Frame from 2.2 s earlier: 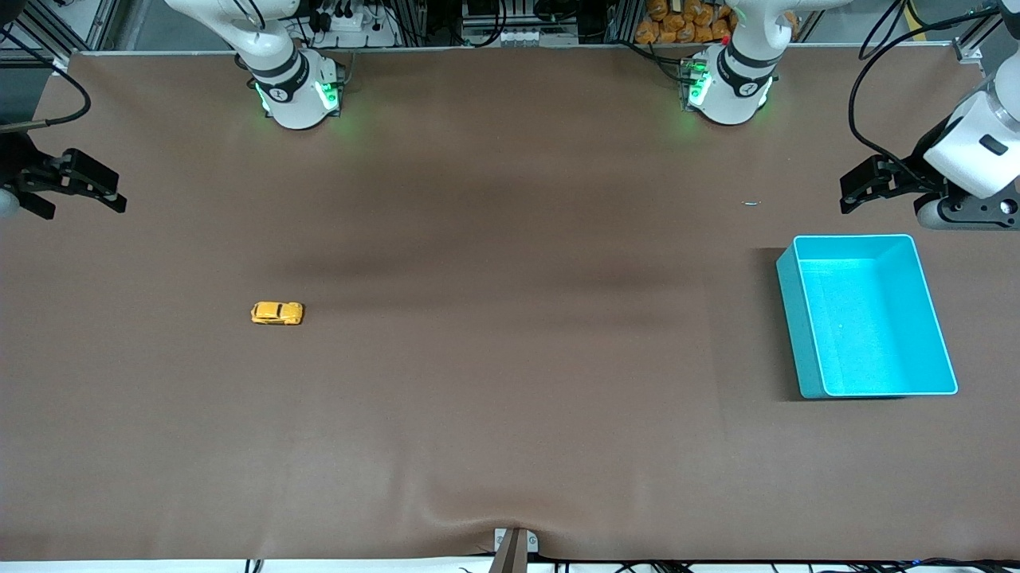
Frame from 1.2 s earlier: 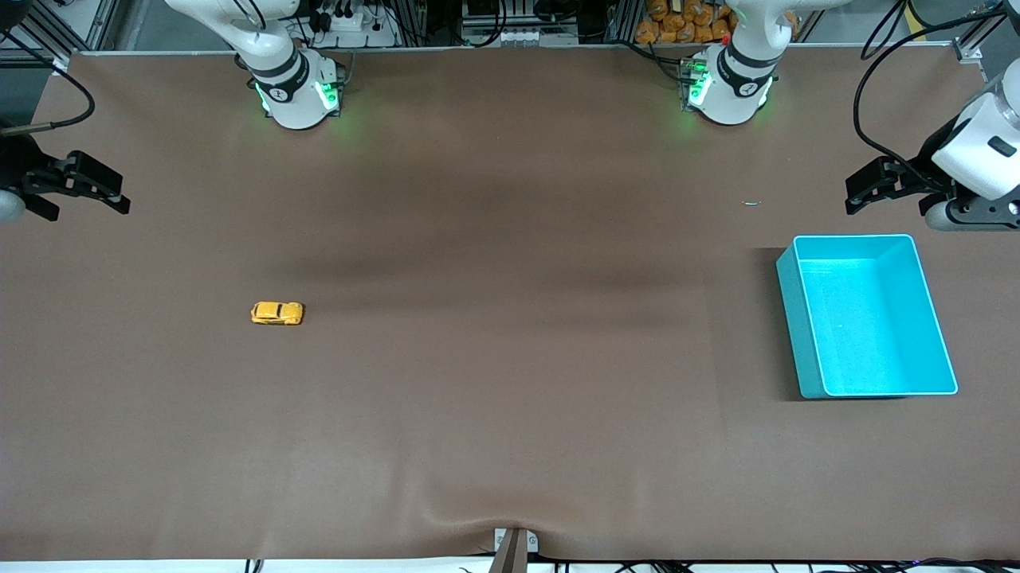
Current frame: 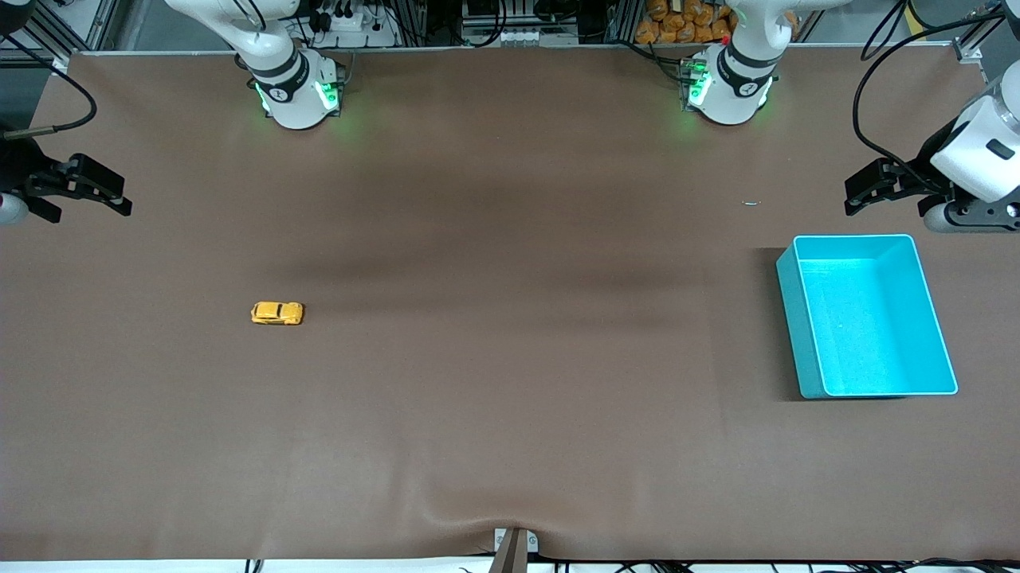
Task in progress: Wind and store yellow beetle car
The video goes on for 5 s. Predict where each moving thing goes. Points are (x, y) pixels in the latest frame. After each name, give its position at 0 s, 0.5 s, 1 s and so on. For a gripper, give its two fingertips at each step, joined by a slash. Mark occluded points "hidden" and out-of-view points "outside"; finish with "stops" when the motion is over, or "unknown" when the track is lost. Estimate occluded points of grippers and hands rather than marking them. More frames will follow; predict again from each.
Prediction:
robot's left gripper: (850, 209)/(917, 210) (850, 209)/(916, 210) (878, 212)/(944, 210) (894, 213)/(960, 209) (895, 213)/(961, 208) (884, 212)/(950, 208) (840, 207)/(906, 209) stops
robot's right gripper: (62, 216)/(127, 210) (62, 216)/(127, 210) (65, 218)/(129, 211) (64, 219)/(129, 212) (63, 221)/(128, 215) (58, 222)/(123, 216) (65, 227)/(129, 221) (129, 257)/(186, 244) (188, 281)/(236, 255) (222, 317)/(248, 277) (248, 331)/(263, 291)

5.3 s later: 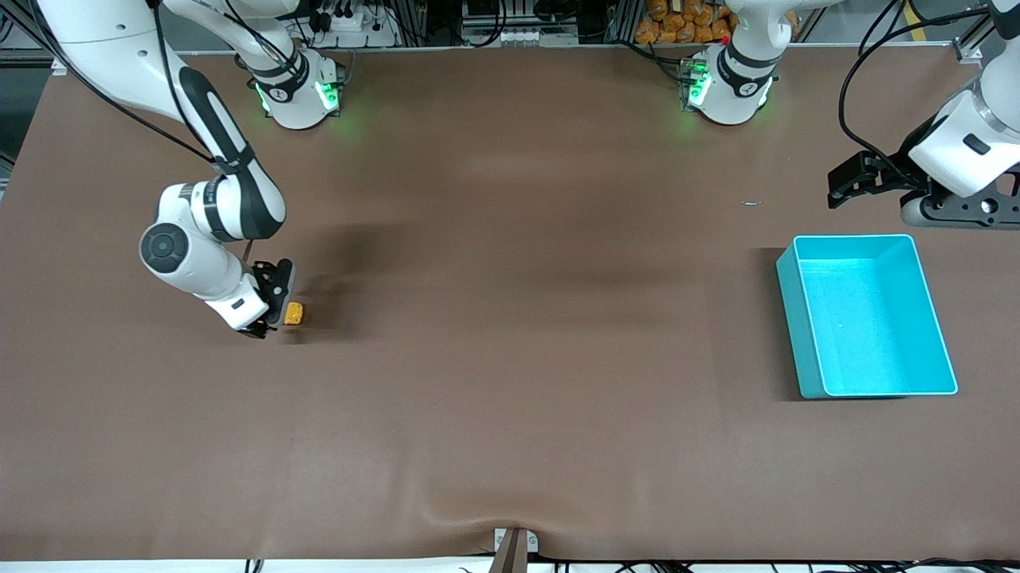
yellow beetle toy car: (277, 314) (277, 314) (277, 314) (273, 314) (256, 315) (236, 315) (216, 315) (214, 315) (226, 315) (342, 307) (548, 291)
robot's right gripper: (270, 328)/(279, 291) (271, 326)/(278, 293) (276, 321)/(279, 303) (272, 322)/(275, 304) (252, 322)/(255, 304) (233, 322)/(236, 304) (212, 321)/(216, 304) (197, 321)/(201, 304) (156, 340)/(166, 306) (133, 349)/(149, 306) (133, 349)/(150, 307)

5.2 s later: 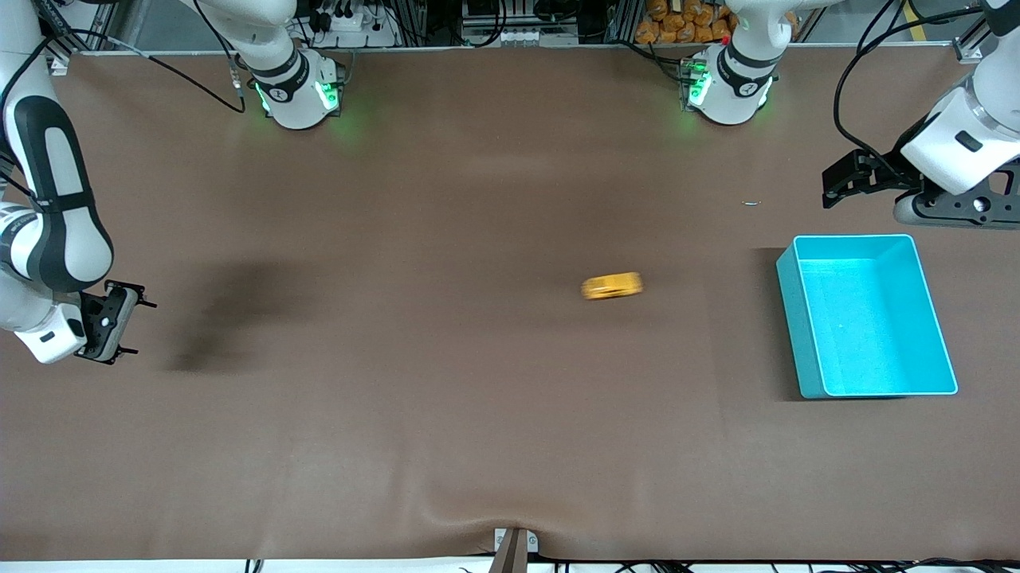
yellow beetle toy car: (612, 286) (739, 263) (749, 261) (749, 261) (749, 261) (749, 261) (749, 261) (749, 261) (749, 262) (755, 271) (790, 282)
robot's left gripper: (828, 202)/(894, 207) (829, 203)/(895, 207) (831, 216)/(893, 215) (853, 240)/(907, 227) (805, 232)/(849, 211) (769, 237)/(795, 204) (762, 258)/(768, 221) (759, 277)/(759, 241) (749, 283)/(749, 248) (746, 282)/(746, 265) (745, 281)/(748, 263)
robot's right gripper: (132, 349)/(150, 307) (132, 348)/(150, 306) (134, 350)/(152, 308) (130, 369)/(157, 326) (111, 359)/(151, 317) (65, 294)/(119, 262) (32, 245)/(94, 233) (35, 227)/(97, 222) (45, 220)/(107, 215) stops

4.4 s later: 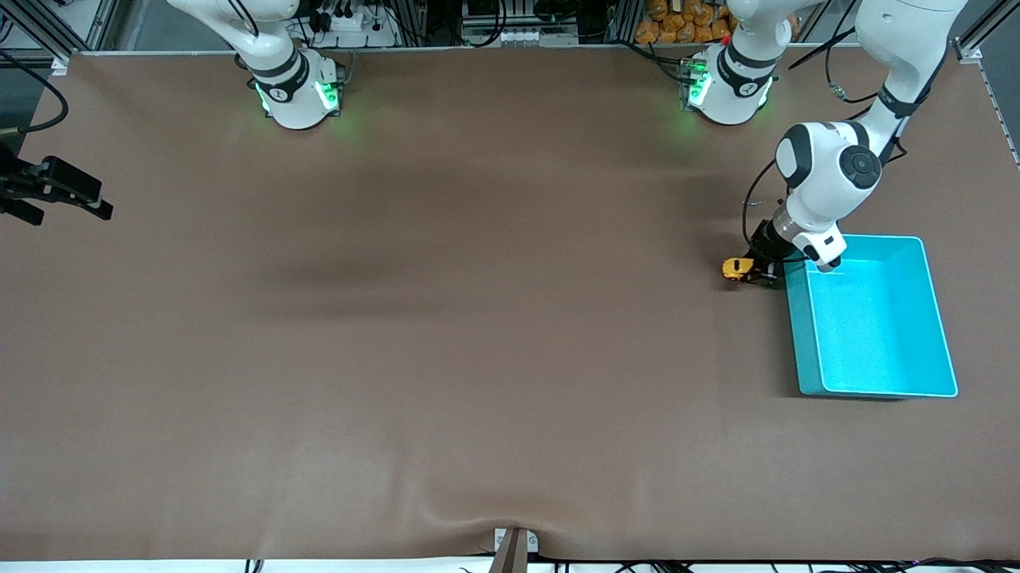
yellow beetle toy car: (747, 269) (782, 280) (817, 291) (845, 301) (852, 310) (859, 318) (858, 324) stops
robot's left gripper: (745, 280)/(745, 262) (743, 282)/(745, 264) (785, 287)/(793, 267) (842, 310)/(857, 296) (855, 313)/(876, 308) (853, 315)/(874, 316) (851, 321)/(880, 322) (866, 311)/(917, 314) (880, 276)/(944, 281) (835, 242)/(900, 244) (845, 196)/(914, 196)

